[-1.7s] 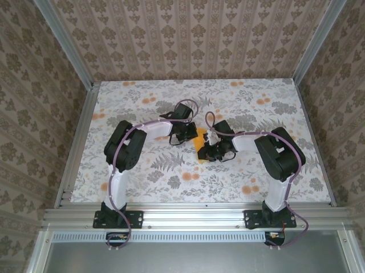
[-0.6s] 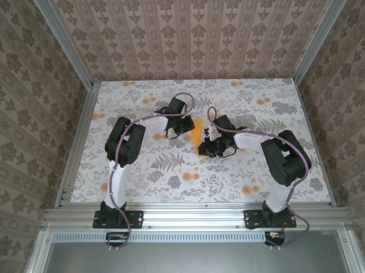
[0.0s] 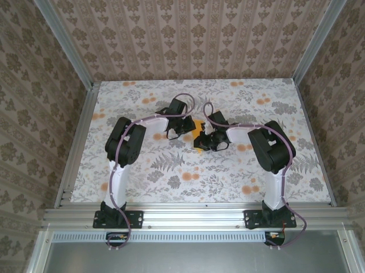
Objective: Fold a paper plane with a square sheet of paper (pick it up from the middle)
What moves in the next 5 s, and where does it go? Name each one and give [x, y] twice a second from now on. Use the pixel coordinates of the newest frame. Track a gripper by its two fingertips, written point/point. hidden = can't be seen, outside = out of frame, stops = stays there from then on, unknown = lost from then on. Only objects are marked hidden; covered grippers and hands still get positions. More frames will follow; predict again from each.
orange folded paper: [198, 133] [197, 132] [197, 132] [197, 132] [198, 134] [198, 135] [198, 137] [197, 138] [195, 139] stops
robot's left gripper: [192, 129]/[194, 129] [192, 129]/[194, 127] [188, 123]/[192, 121] [182, 116]/[187, 115] [176, 114]/[185, 112] [193, 129]/[203, 131] [192, 132]/[196, 132] [187, 138]/[187, 138] stops
robot's right gripper: [194, 147]/[195, 148] [194, 148]/[195, 149] [195, 149]/[195, 149] [195, 149]/[197, 150] [211, 126]/[220, 131] [226, 136]/[238, 144] [226, 136]/[237, 145] [213, 138]/[223, 142] [196, 145]/[204, 147] [192, 147]/[204, 147] [190, 147]/[200, 147]

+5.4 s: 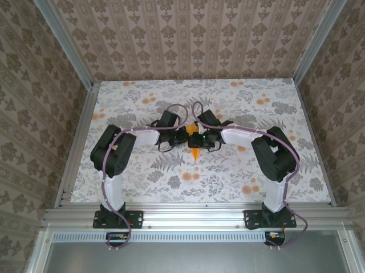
orange folded paper: [194, 139] [194, 139] [194, 139] [193, 139] [194, 139] [205, 134] [205, 133] [205, 132] stops
robot's left gripper: [188, 139]/[188, 139] [189, 139]/[189, 139] [189, 139]/[189, 139] [188, 138]/[188, 138] [187, 138]/[189, 138] [164, 129]/[170, 125] [162, 134]/[168, 130] [160, 134]/[167, 130] [151, 133]/[159, 129] [120, 127]/[135, 119] [92, 142]/[112, 133]
robot's right gripper: [190, 145]/[196, 146] [190, 148]/[196, 148] [190, 148]/[197, 148] [193, 147]/[197, 147] [195, 148]/[196, 148] [208, 139]/[208, 139] [208, 140]/[210, 139] [208, 139]/[209, 139] [204, 139]/[208, 138] [207, 114]/[229, 113] [259, 128]/[280, 134]

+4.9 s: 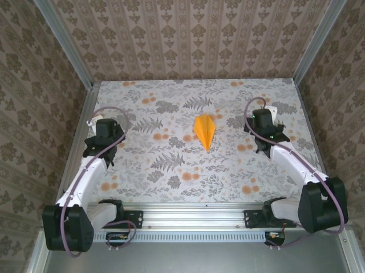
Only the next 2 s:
robot's left gripper: [94, 140]/[114, 130] [98, 137]/[119, 133] [107, 132]/[127, 131] [110, 130]/[130, 129] [110, 130]/[129, 129]
robot's right gripper: [252, 122]/[274, 127] [259, 130]/[279, 136] [249, 124]/[268, 126] [246, 126]/[265, 127] [246, 126]/[265, 127]

